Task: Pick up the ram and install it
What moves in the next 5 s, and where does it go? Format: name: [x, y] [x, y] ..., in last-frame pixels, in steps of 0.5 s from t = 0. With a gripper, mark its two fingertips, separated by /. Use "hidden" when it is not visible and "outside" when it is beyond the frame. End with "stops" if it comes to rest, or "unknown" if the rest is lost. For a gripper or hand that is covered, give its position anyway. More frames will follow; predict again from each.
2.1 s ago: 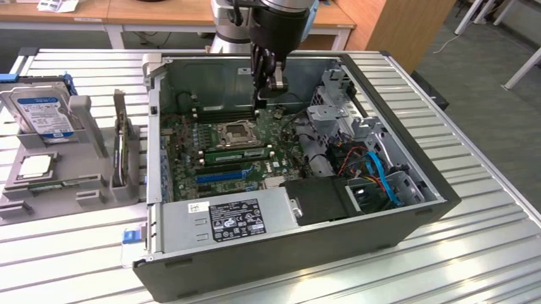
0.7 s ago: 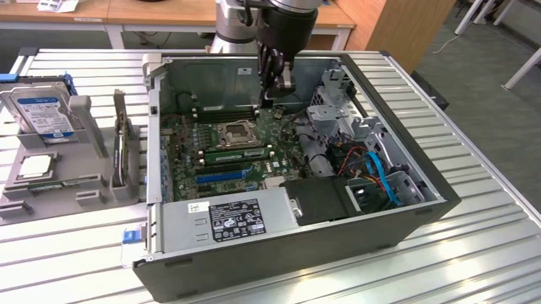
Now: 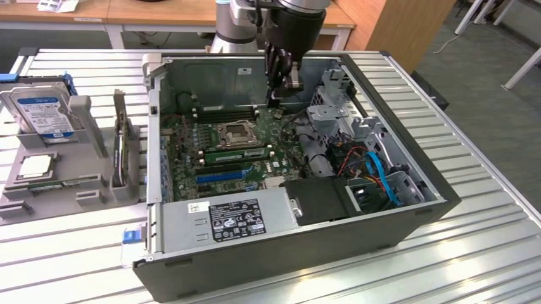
black robot gripper: [273, 107]/[272, 104] [273, 108]/[272, 105] [273, 110]/[272, 107] [271, 112]/[270, 109] [271, 115]/[270, 112] [270, 118]/[269, 114] [270, 120]/[269, 117] [269, 123]/[268, 119] [269, 126]/[268, 122] stops

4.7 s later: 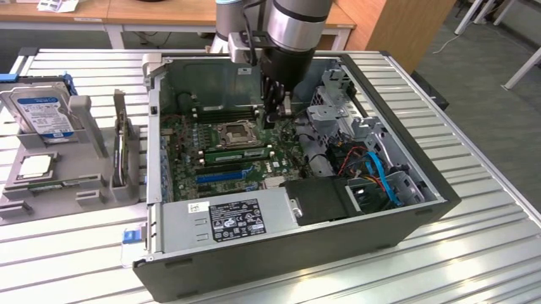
black robot gripper: [268, 128]/[267, 125] [267, 130]/[267, 127] [267, 133]/[266, 129] [266, 135]/[265, 132] [266, 137]/[265, 134] [265, 139]/[265, 135] [266, 139]/[265, 136] stops

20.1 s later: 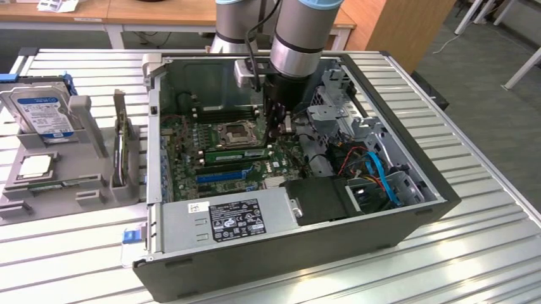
black robot gripper: [270, 143]/[270, 139] [265, 143]/[264, 140] [260, 144]/[259, 140] [255, 144]/[254, 141] [250, 145]/[249, 141] [244, 145]/[244, 142] [239, 146]/[239, 142] [235, 146]/[235, 143] stops

